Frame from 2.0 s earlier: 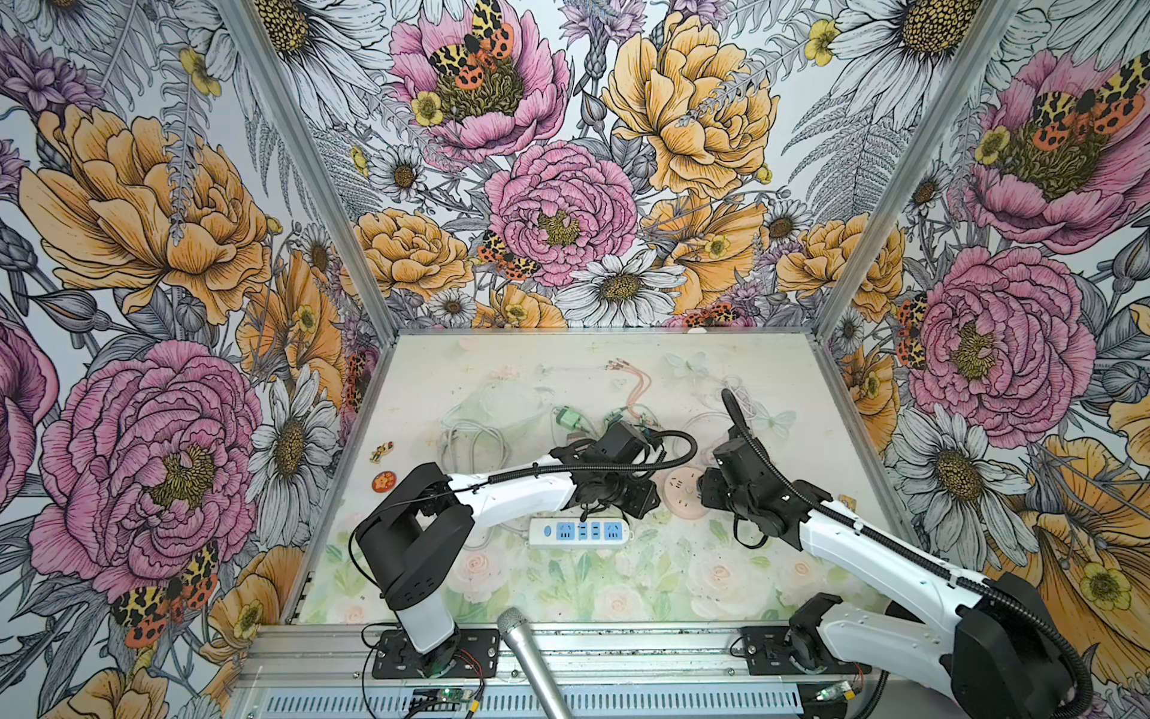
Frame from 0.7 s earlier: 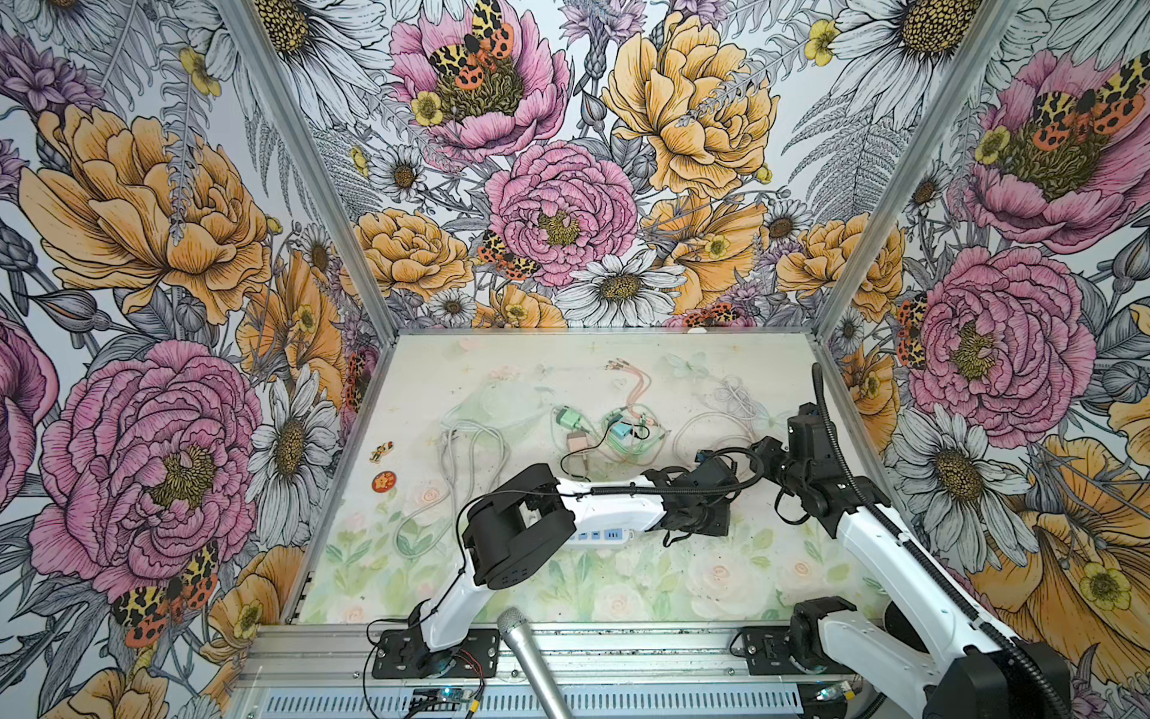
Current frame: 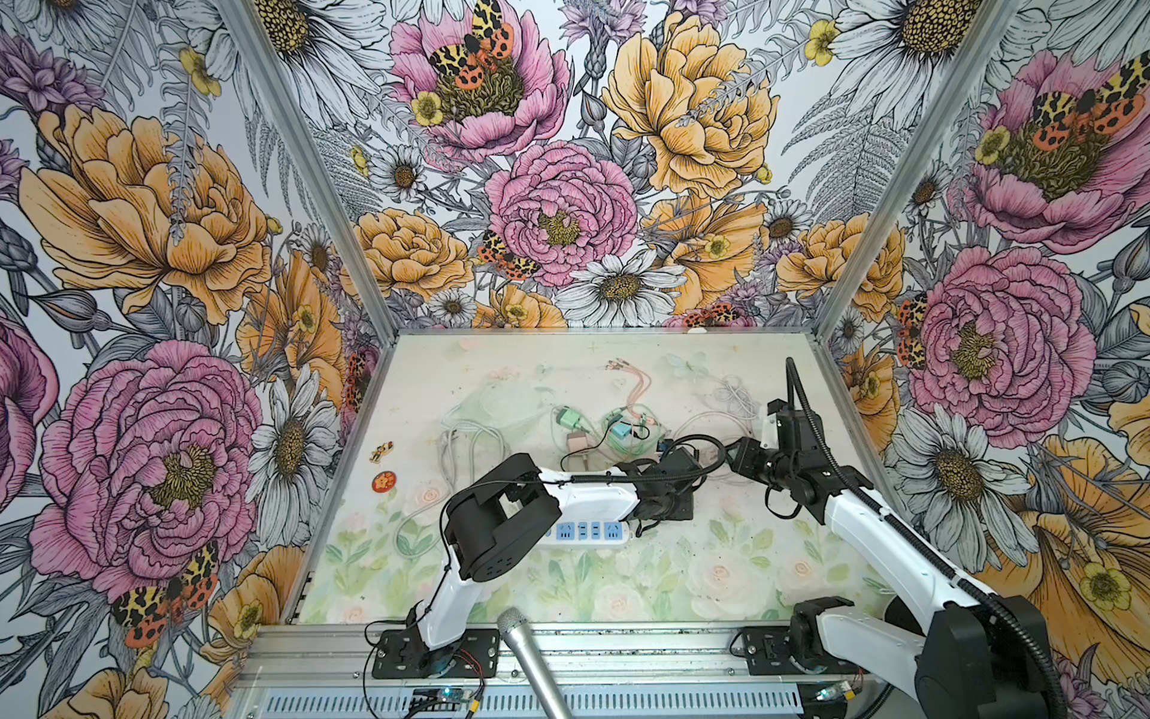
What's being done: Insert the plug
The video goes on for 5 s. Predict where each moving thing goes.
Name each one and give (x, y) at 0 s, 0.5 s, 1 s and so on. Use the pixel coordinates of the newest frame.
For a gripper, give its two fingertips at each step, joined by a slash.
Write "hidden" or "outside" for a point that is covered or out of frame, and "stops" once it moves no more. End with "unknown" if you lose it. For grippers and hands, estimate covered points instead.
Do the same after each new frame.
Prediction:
robot's left gripper: (676, 505)/(684, 506) (649, 475)/(658, 476) (622, 454)/(631, 454) (622, 456)/(632, 457) (623, 457)/(632, 457) (624, 458)/(634, 459) (631, 464)/(640, 466) stops
robot's right gripper: (724, 451)/(740, 457) (678, 447)/(693, 443) (680, 466)/(695, 462) (678, 471)/(694, 466) (677, 471)/(693, 467) (673, 469)/(689, 465) (679, 474)/(695, 470) (673, 473)/(689, 469) (664, 474)/(680, 469) (659, 477)/(675, 471) (657, 492)/(674, 487)

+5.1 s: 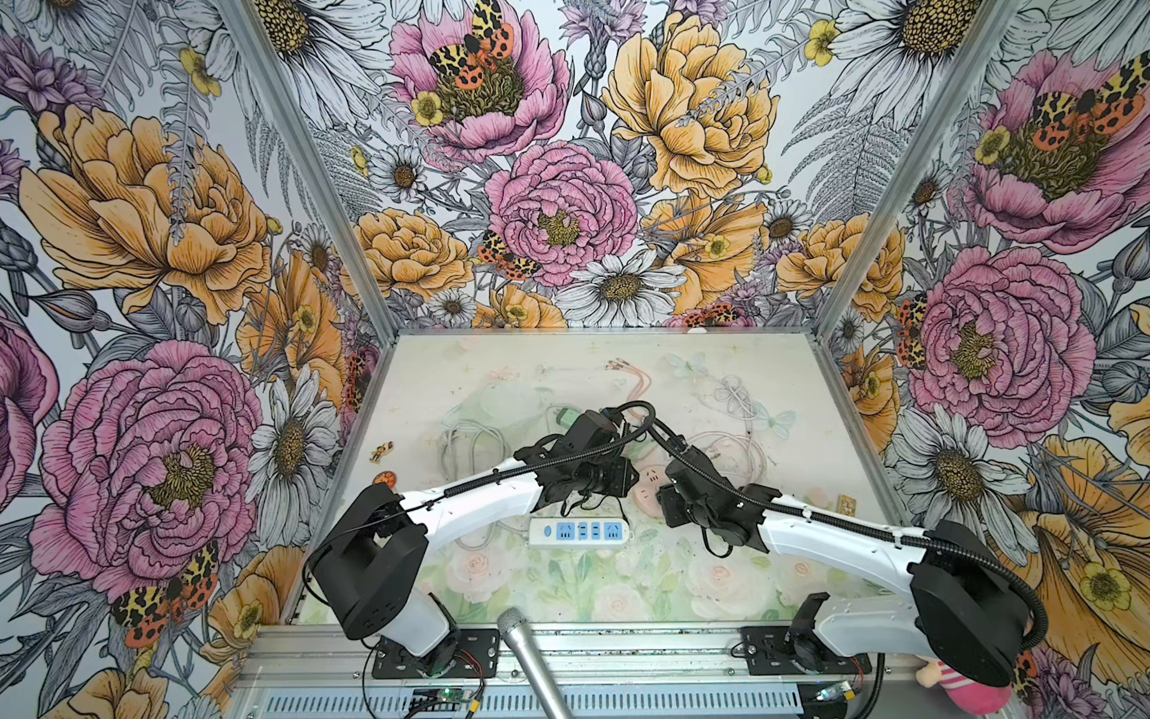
robot's right gripper: (661, 496)/(678, 491) (662, 502)/(679, 498) (659, 503)/(677, 499) (644, 497)/(662, 493) (642, 496)/(659, 492) (640, 496)/(658, 491) (640, 496)/(657, 491) (639, 496)/(657, 491) (645, 493)/(662, 488) (659, 517)/(680, 509) (678, 517)/(692, 513)

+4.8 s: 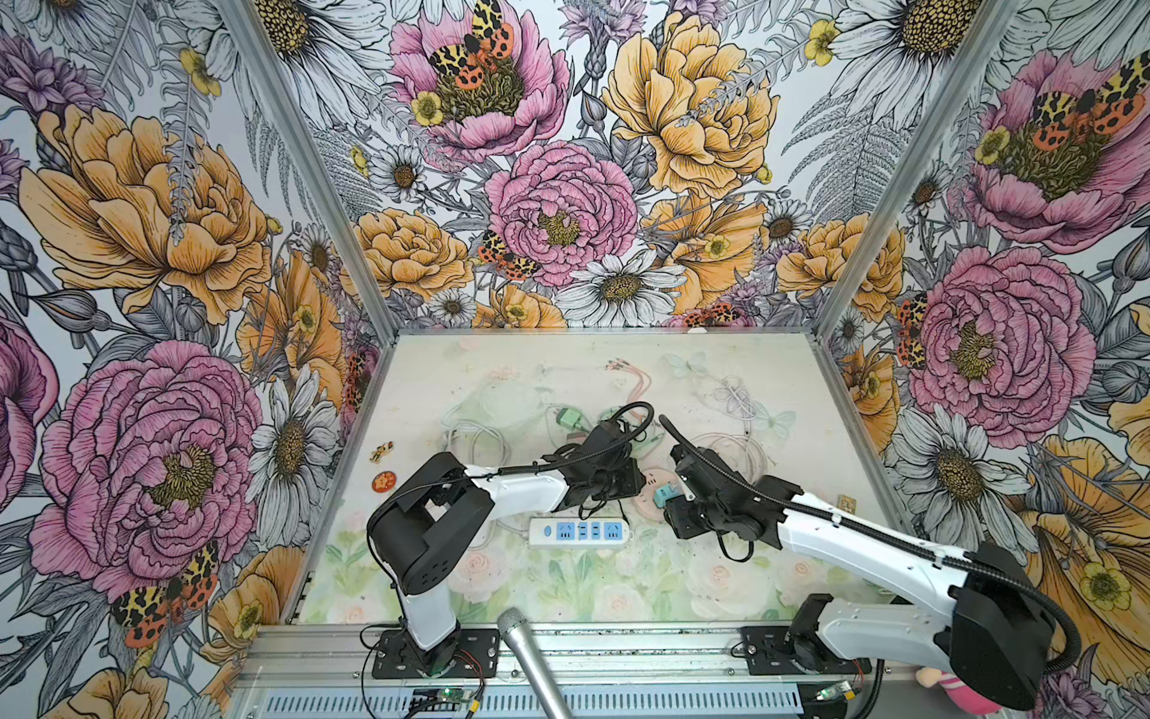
round pink power socket: (658, 494) (658, 494) (658, 494) (662, 490) (673, 491) (687, 494) (695, 496) (694, 495) (694, 494) (697, 497) (708, 504)
teal plug adapter: (665, 496) (665, 496) (665, 496) (671, 490) (684, 490) (701, 492) (711, 493) (709, 493) (708, 493) (710, 495) (722, 500)
robot's left gripper: (638, 484)/(646, 482) (641, 474)/(650, 473) (621, 441)/(630, 441) (626, 459)/(634, 459) (635, 475)/(643, 476) (660, 495)/(667, 495) (665, 511)/(673, 512) (660, 455)/(668, 456) (667, 455)/(675, 456) (672, 469)/(679, 470) (678, 496)/(685, 498)
robot's right gripper: (666, 517)/(688, 509) (705, 538)/(707, 538) (702, 527)/(702, 527) (709, 503)/(709, 503) (717, 500)/(717, 500) (720, 497)/(721, 498) (721, 497)/(728, 500) (741, 508)/(748, 512) (747, 529)/(750, 530) (734, 545)/(734, 546) (712, 545)/(713, 545)

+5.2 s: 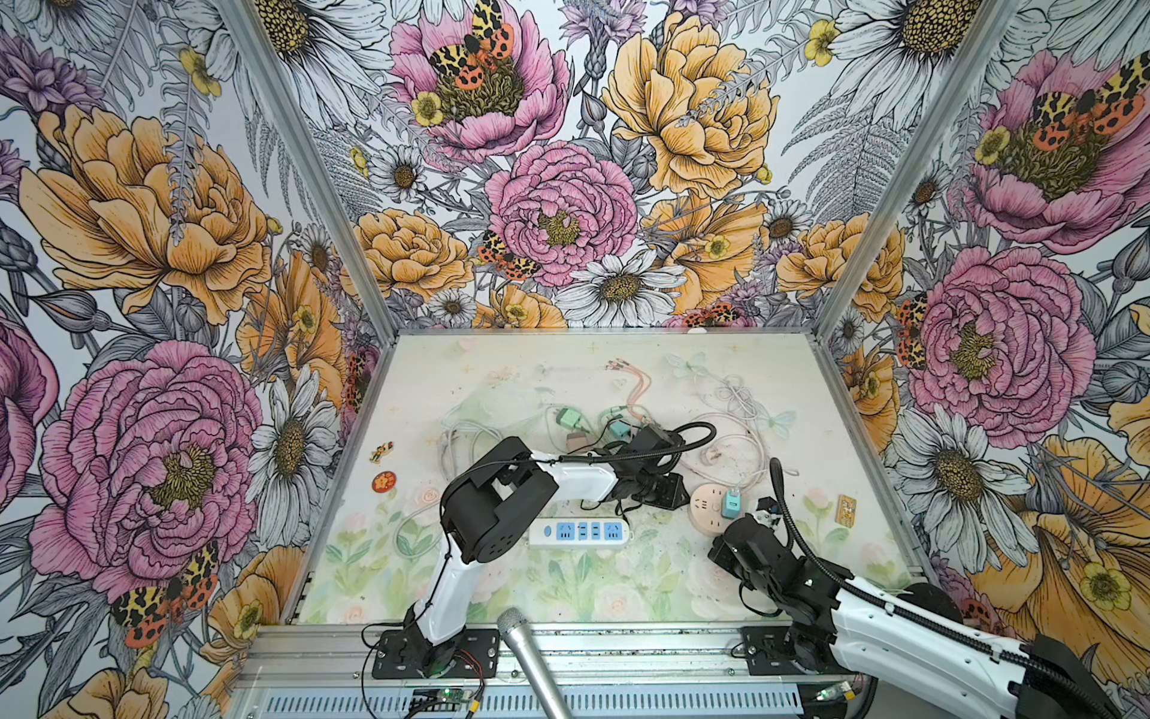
robot's left gripper: (682, 500)/(689, 501) (678, 493)/(686, 495) (627, 423)/(640, 424) (626, 409)/(640, 411) (612, 406)/(626, 408) (592, 410)/(608, 411) (560, 405)/(580, 405) (564, 422)/(585, 419) (557, 424)/(579, 418) (553, 415)/(576, 407) (550, 415)/(573, 406)
robot's right gripper: (716, 542)/(717, 542) (735, 531)/(736, 531) (719, 527)/(728, 533) (688, 489)/(702, 495) (696, 429)/(712, 435) (684, 417)/(701, 423) (675, 421)/(691, 426) (675, 420)/(692, 425) (676, 425)/(693, 429) stops

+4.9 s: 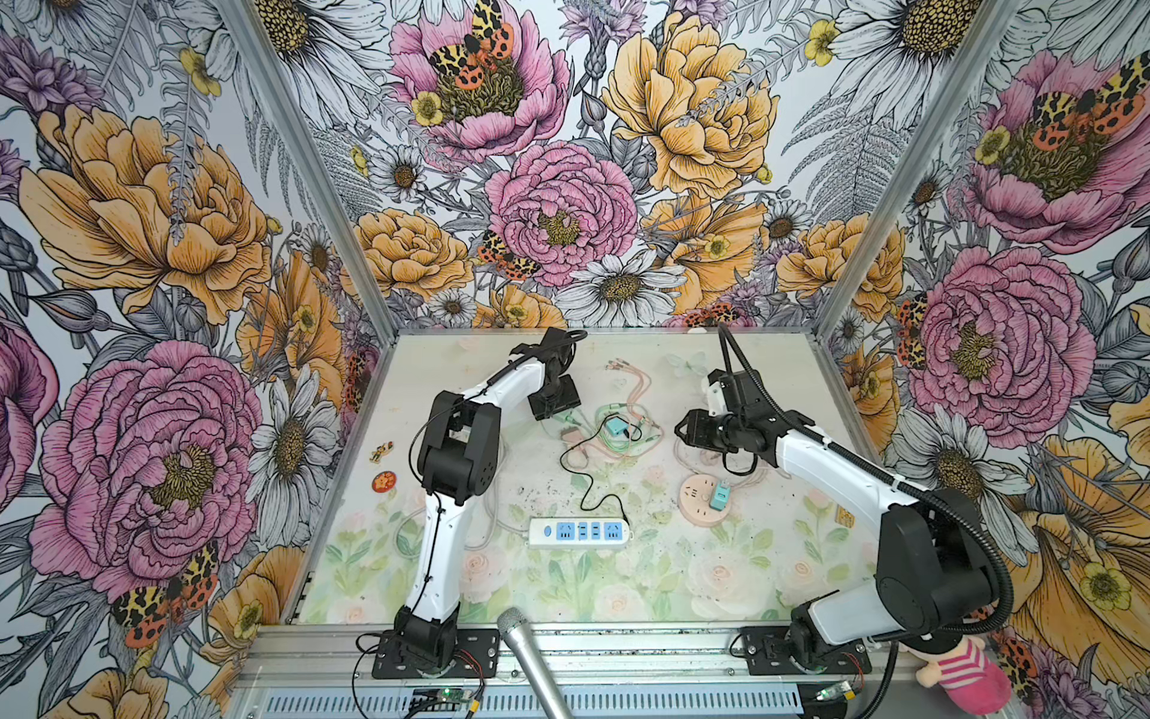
teal charger with black cable: (616, 426) (616, 426) (616, 426) (615, 426) (615, 424) (616, 423) (616, 423) (615, 423) (613, 424) (604, 418) (589, 409)
robot's left gripper: (550, 415)/(572, 406) (552, 421)/(571, 416) (553, 421)/(569, 417) (566, 426)/(577, 424) (581, 429)/(585, 428) (598, 423)/(600, 422) (583, 430)/(586, 429) (570, 431)/(579, 429) (570, 428)/(583, 426) (571, 425)/(584, 423) (549, 423)/(562, 421)
robot's right gripper: (676, 430)/(694, 434) (676, 429)/(693, 433) (676, 429)/(693, 433) (674, 427)/(691, 431) (674, 426)/(690, 430) (672, 429)/(688, 433) (649, 439)/(664, 441) (645, 440)/(659, 441) (629, 443)/(643, 443) (613, 444)/(624, 443) (606, 412)/(606, 412)

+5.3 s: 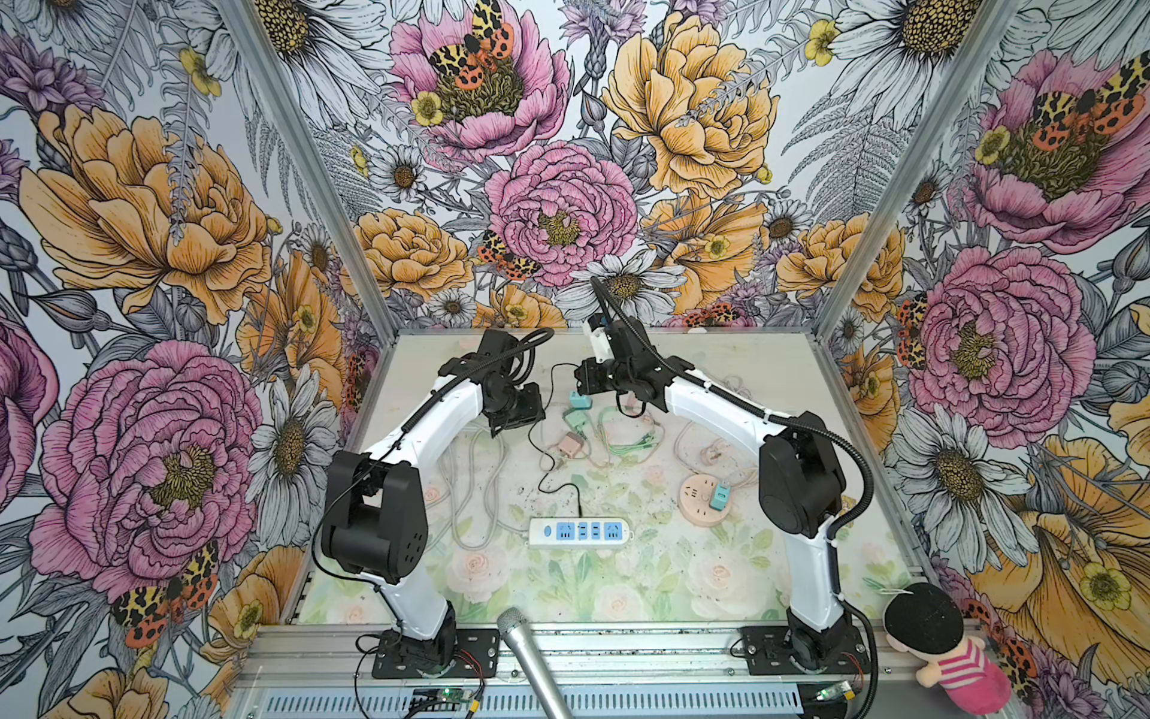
teal charger with black cable: (580, 403) hidden hidden hidden (539, 426) stops
robot's left gripper: (532, 420)/(544, 416) (510, 420)/(520, 416) (513, 419)/(524, 414) (538, 416)/(549, 413) (555, 408)/(566, 405) (550, 406)/(560, 402) stops
robot's right gripper: (575, 374)/(576, 374) (519, 396)/(520, 396) (521, 422)/(532, 418) (557, 397)/(573, 393) (574, 422)/(586, 419) (583, 431)/(595, 428) (597, 431)/(607, 428) (617, 425)/(630, 422) (599, 421)/(614, 412) (593, 442)/(600, 437) (590, 438)/(596, 434)

